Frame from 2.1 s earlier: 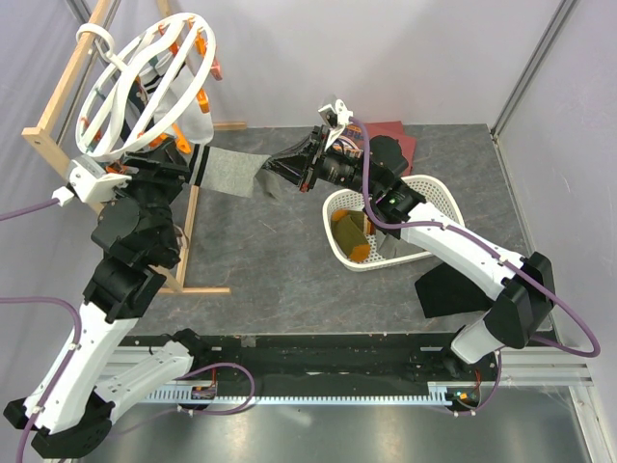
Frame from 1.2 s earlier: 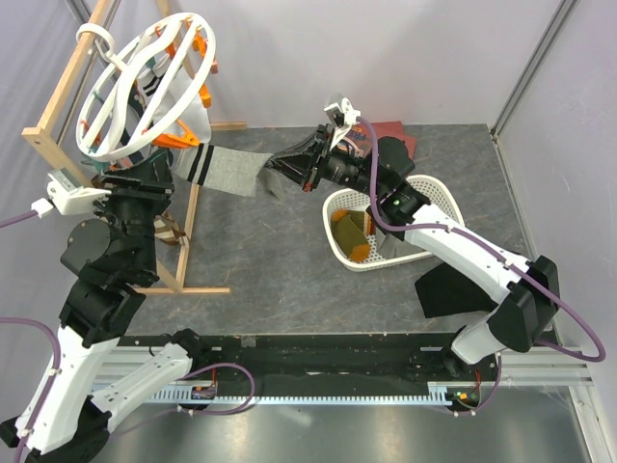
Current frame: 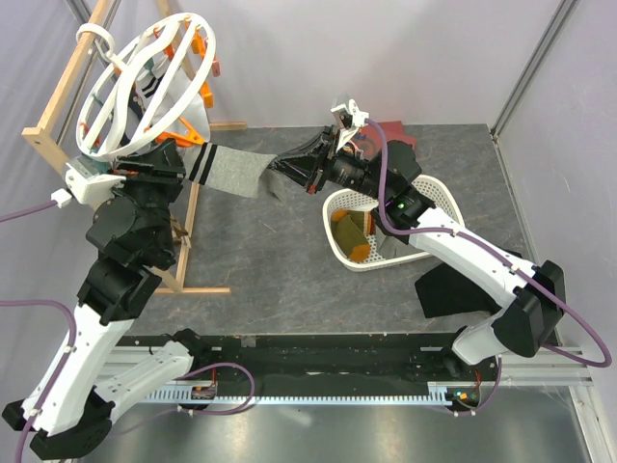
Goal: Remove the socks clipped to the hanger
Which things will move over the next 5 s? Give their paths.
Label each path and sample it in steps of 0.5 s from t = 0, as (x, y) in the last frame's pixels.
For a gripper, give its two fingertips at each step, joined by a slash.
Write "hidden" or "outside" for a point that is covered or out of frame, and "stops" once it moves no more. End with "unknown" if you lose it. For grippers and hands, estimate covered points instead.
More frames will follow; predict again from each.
gray sock with black stripes: (232, 171) (236, 173) (242, 183) (275, 197) (370, 213) (374, 221) stops
brown striped sock: (171, 230) (173, 231) hidden hidden (177, 220) (173, 220) (167, 218) (174, 207) (192, 191) (206, 176) (218, 170)
brown striped sock: hidden hidden hidden hidden (168, 224) hidden hidden hidden (143, 206) (139, 202) (140, 201)
robot's left gripper: (164, 153)/(170, 140) (170, 145)/(176, 132) (166, 134)/(167, 134) (167, 134)/(168, 132) (168, 147)/(176, 139) (179, 158)/(200, 148) (181, 167)/(207, 166) (144, 187)/(171, 191) (155, 214)/(183, 214) (186, 222)/(214, 222) (203, 220)/(232, 220)
robot's right gripper: (268, 161)/(268, 161) (269, 164)/(269, 164) (268, 165)/(268, 165) (293, 170)/(293, 170) (377, 192)/(381, 191) (338, 184)/(356, 180) (212, 214)/(228, 195) (171, 216)/(182, 205) (200, 193)/(200, 193) (224, 164)/(224, 164) (235, 161)/(235, 161)

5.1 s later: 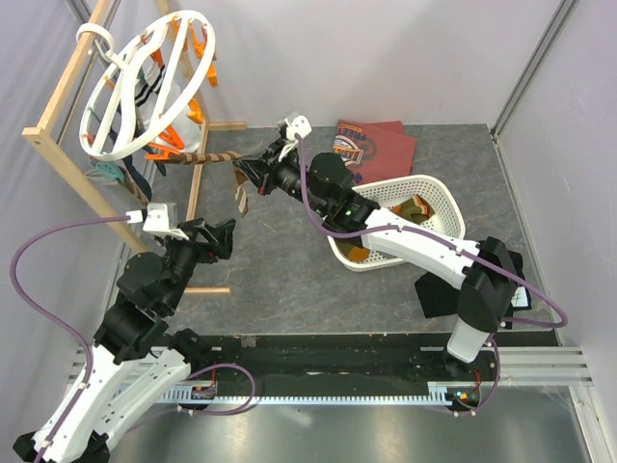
brown striped sock: (219, 170) (228, 163) (224, 171) (217, 182) (216, 191) (220, 195) (224, 200) (224, 200) hidden (262, 261) (256, 264)
brown striped sock: (140, 201) (145, 202) (150, 206) (153, 208) (154, 209) (157, 209) (160, 207) (157, 210) stops
robot's left gripper: (203, 218)/(232, 219) (212, 214)/(240, 215) (216, 211)/(243, 213) (241, 218)/(258, 220) (257, 220)/(257, 220) (268, 225)/(268, 225) (271, 226)/(271, 226) (271, 226)/(271, 226) (272, 227)/(272, 227) (268, 238)/(268, 238) (270, 241)/(270, 241)
robot's right gripper: (237, 159)/(237, 159) (246, 152)/(246, 152) (247, 163)/(247, 163) (242, 186)/(242, 186) (240, 168)/(257, 158) (186, 151)/(207, 133) (156, 171)/(177, 147) (151, 164)/(171, 141) (159, 145)/(159, 145) (171, 165)/(187, 147) (270, 234)/(293, 197)

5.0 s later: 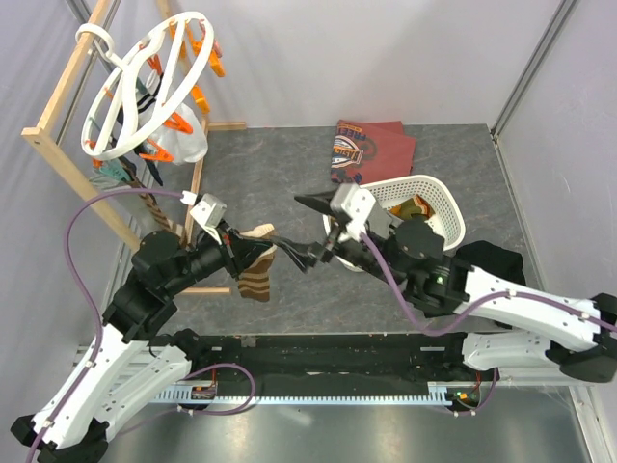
brown striped sock: (255, 264) (259, 251) (264, 249) (278, 236) (356, 193) (398, 218) (403, 216) stops
brown striped sock: (154, 208) (151, 208) (156, 212) (153, 209) (154, 208) (154, 209) hidden (151, 205) (153, 203) (172, 196) (202, 183)
robot's left gripper: (270, 241)/(270, 241) (275, 246)/(275, 246) (277, 245)/(277, 245) (274, 232)/(284, 246) (266, 224)/(283, 242) (239, 210)/(264, 228) (205, 190)/(235, 205) (169, 183)/(202, 199) (158, 187)/(192, 199) (143, 184)/(179, 189) (135, 184)/(160, 177)
robot's right gripper: (270, 234)/(293, 197) (278, 262)/(294, 231) (261, 269)/(271, 244) (280, 229)/(280, 229) (366, 183)/(366, 183) (391, 189)/(405, 189) (309, 180)/(327, 171) (181, 208)/(198, 188) (151, 215)/(166, 198) (176, 203)/(176, 203) (221, 171)/(221, 171)

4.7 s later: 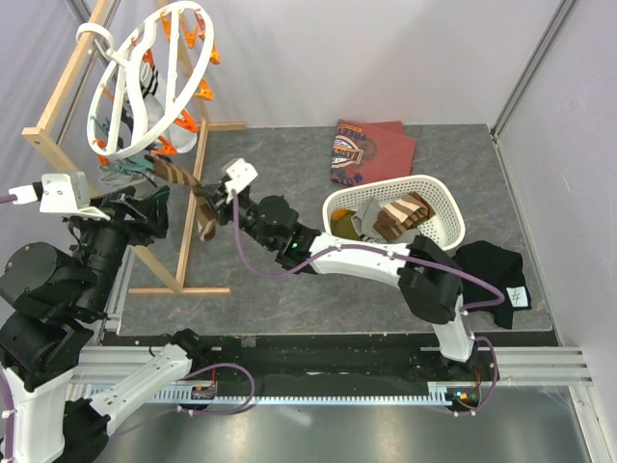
brown striped sock: (190, 192) (209, 177) (220, 177) (220, 184) (220, 187) (214, 188) (215, 187) (217, 188) (221, 189) (219, 190) (215, 194)
robot's left gripper: (135, 186)/(166, 185) (138, 185)/(159, 175) (163, 177)/(179, 163) (159, 168)/(173, 150) (171, 160)/(186, 140) (165, 154)/(174, 144) (167, 148)/(167, 148) (154, 153)/(169, 139) (148, 161)/(163, 141) (149, 169)/(160, 148) (164, 151)/(169, 143)
robot's right gripper: (200, 186)/(200, 186) (229, 172)/(229, 172) (234, 178)/(234, 178) (230, 184)/(230, 184) (229, 184)/(229, 184) (223, 190)/(223, 190) stops

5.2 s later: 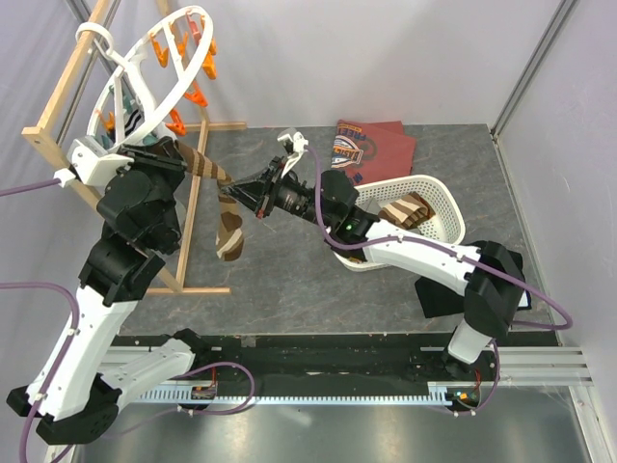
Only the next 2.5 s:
brown striped sock: (214, 196) (218, 197) (285, 186) (370, 214) (395, 223) (395, 221)
robot's left gripper: (161, 146)/(165, 139) (156, 151)/(160, 146) (152, 170)/(175, 152) (179, 194)/(207, 203) (225, 221)/(247, 244) (238, 226)/(259, 249)
robot's right gripper: (224, 187)/(224, 187) (224, 183)/(224, 183) (288, 161)/(288, 161) (396, 179)/(403, 181) (389, 183)/(423, 189) (402, 185)/(435, 189)

